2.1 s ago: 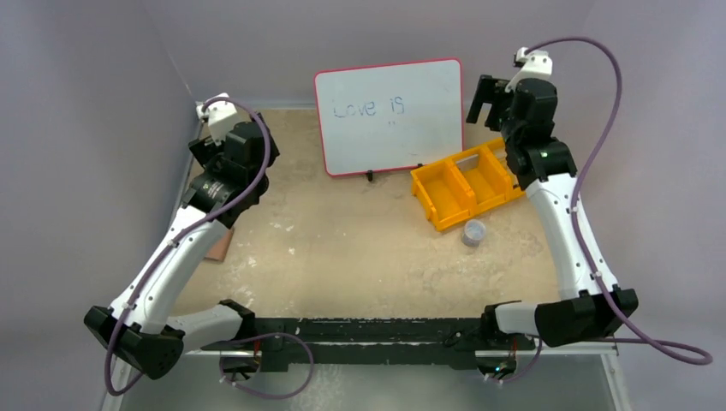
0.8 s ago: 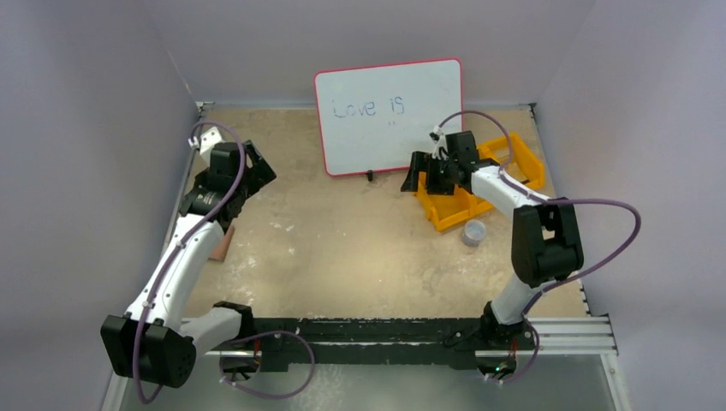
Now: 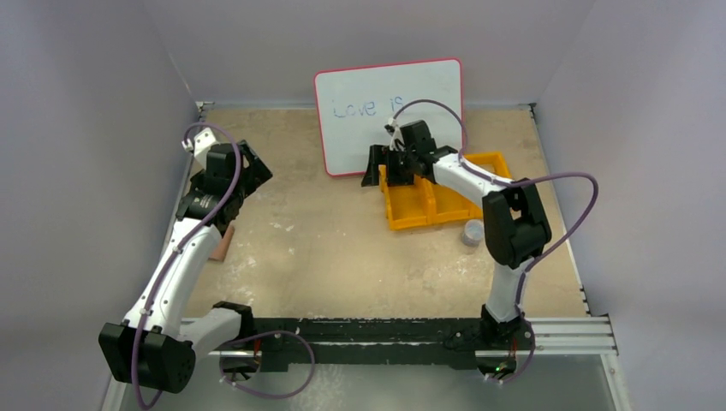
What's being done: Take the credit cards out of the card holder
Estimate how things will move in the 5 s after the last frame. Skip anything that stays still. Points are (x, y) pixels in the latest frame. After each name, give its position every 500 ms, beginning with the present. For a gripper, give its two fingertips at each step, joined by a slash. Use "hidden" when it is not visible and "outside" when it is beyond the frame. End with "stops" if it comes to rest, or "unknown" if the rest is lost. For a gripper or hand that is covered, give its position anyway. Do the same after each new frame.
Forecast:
yellow three-compartment bin: (447, 191) (427, 195) (413, 195) stops
small grey jar: (473, 233) (473, 235) hidden (473, 235) (473, 235) hidden hidden (512, 244) stops
brown card holder: (214, 241) (214, 241) (214, 241) (214, 241) (214, 241) (217, 241) (225, 238) (247, 224) (265, 217) (284, 210) (295, 218)
left gripper: (271, 176)/(246, 142) (268, 179)/(243, 145) (265, 180)/(242, 150) (262, 182)/(249, 154) (210, 205)/(205, 173) (207, 232)/(216, 194) (211, 259)/(236, 217) (235, 242)/(257, 211) (254, 230)/(275, 207) (272, 218)/(293, 202) (288, 224)/(298, 212)
right gripper: (364, 185)/(391, 185) (342, 183)/(369, 182) (330, 185)/(356, 181) (363, 180)/(391, 179) (398, 198)/(418, 205) (437, 215)/(455, 228) (460, 208)/(476, 224) (472, 189)/(489, 205) (455, 179)/(476, 195) (439, 170)/(464, 185) (432, 171)/(458, 185)

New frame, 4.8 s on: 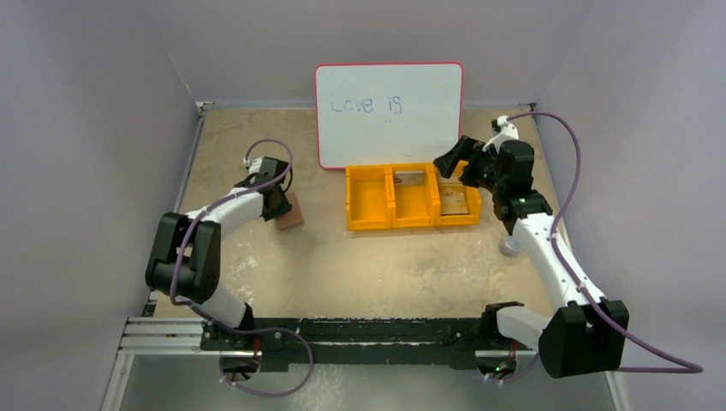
brown card holder: (286, 211) (313, 231) (337, 258) (365, 282) (357, 280) (352, 278) (352, 278) (352, 278) (352, 278) hidden (351, 274)
left gripper: (279, 215)/(290, 205) (306, 243)/(312, 224) (327, 272)/(330, 252) (351, 295)/(357, 271) (333, 287)/(339, 265) (334, 274)/(320, 243) (337, 281)/(334, 255) (331, 283)/(330, 259) (326, 275)/(312, 246) (307, 289)/(305, 263) (301, 293)/(301, 267)
right gripper: (437, 167)/(462, 182) (424, 179)/(452, 193) (405, 207)/(436, 218) (374, 264)/(404, 264) (368, 266)/(394, 266) (364, 265)/(388, 266) (364, 266)/(389, 267) (359, 280)/(382, 281) (348, 294)/(367, 292) (332, 293)/(346, 308) (318, 296)/(334, 308)

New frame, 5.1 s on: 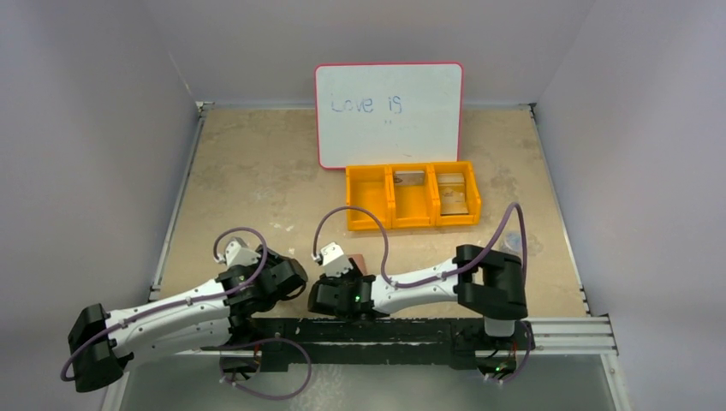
brown card holder: (351, 274) hidden (370, 268) (385, 265) (393, 264) (393, 263) (392, 263) (391, 264) (389, 266) (385, 267) (375, 264)
left gripper: (301, 293)/(301, 267) (309, 286)/(309, 261) (333, 273)/(329, 247) (367, 263)/(363, 239) (376, 263)/(380, 241) (372, 267)/(381, 244) (370, 267)/(380, 244) (368, 267)/(377, 246) (363, 271)/(372, 248) (359, 269)/(368, 248) (356, 267)/(368, 247)
right gripper: (316, 296)/(332, 308) (330, 288)/(342, 299) (374, 266)/(380, 278) (402, 271)/(409, 280) (415, 272)/(419, 280) (415, 258)/(418, 268) stops

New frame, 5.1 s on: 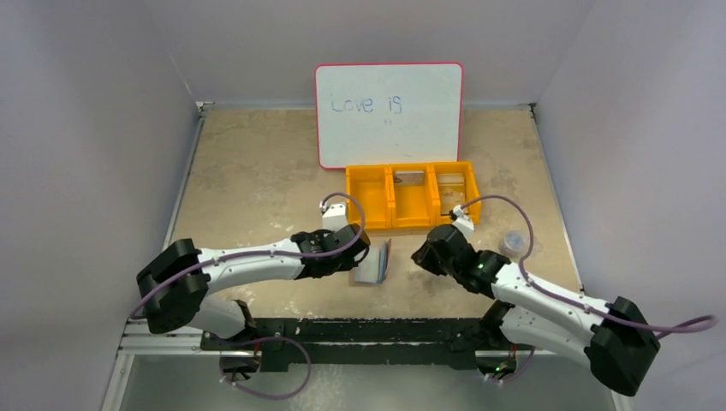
left gripper: (356, 267)/(368, 246) (356, 265)/(364, 244) (355, 264)/(362, 245) (353, 267)/(360, 246) (351, 268)/(357, 247) (350, 267)/(354, 246) stops
right gripper: (412, 257)/(417, 263) (376, 239)/(393, 250) (370, 259)/(388, 262) (367, 264)/(383, 266) (367, 259)/(380, 264) (364, 254)/(379, 261) (362, 271)/(375, 280) (362, 268)/(371, 278) stops

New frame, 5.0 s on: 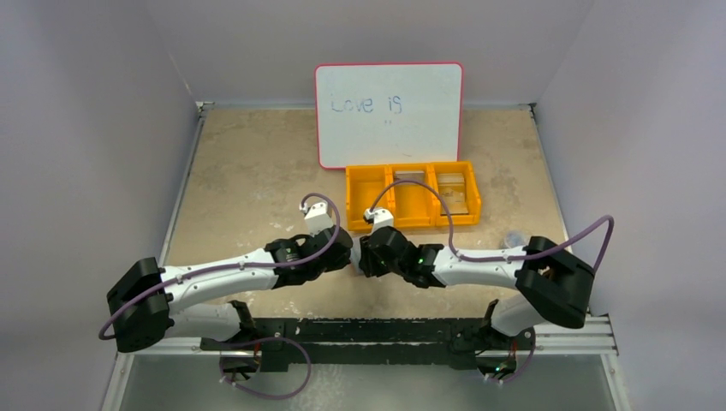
right gripper: (361, 268)/(371, 276) (366, 265)/(373, 274) (367, 263)/(374, 273) (368, 257)/(374, 267) (365, 252)/(372, 262) (364, 248)/(375, 257) (367, 251)/(381, 257) (371, 251)/(384, 256) (374, 252)/(385, 255) (379, 251)/(387, 255) (384, 250)/(390, 254)

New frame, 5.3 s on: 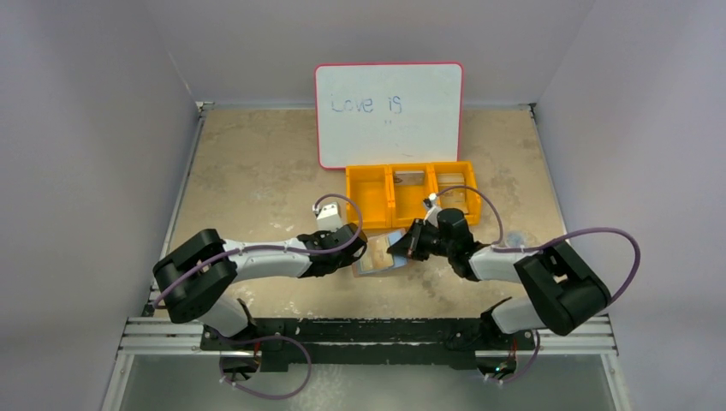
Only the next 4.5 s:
gold credit card: (380, 253) (379, 254) (379, 254) (379, 254) (382, 254) (387, 252) (398, 249) (401, 242) (396, 231) (389, 226)
left gripper: (356, 261)/(365, 242) (359, 261)/(362, 242) (368, 261)/(367, 243) (377, 258)/(381, 241) (384, 260)/(393, 243) (385, 261)/(395, 245) (384, 261)/(394, 245) (375, 255)/(382, 235) (359, 239)/(355, 208) (365, 221)/(355, 196)
right gripper: (387, 250)/(391, 253) (385, 251)/(389, 254) (385, 251)/(388, 254) (385, 251)/(389, 254) (389, 250)/(392, 253) (394, 248)/(398, 252) (402, 246)/(406, 249) (405, 240)/(409, 243) (402, 229)/(405, 232) (397, 225)/(400, 228)

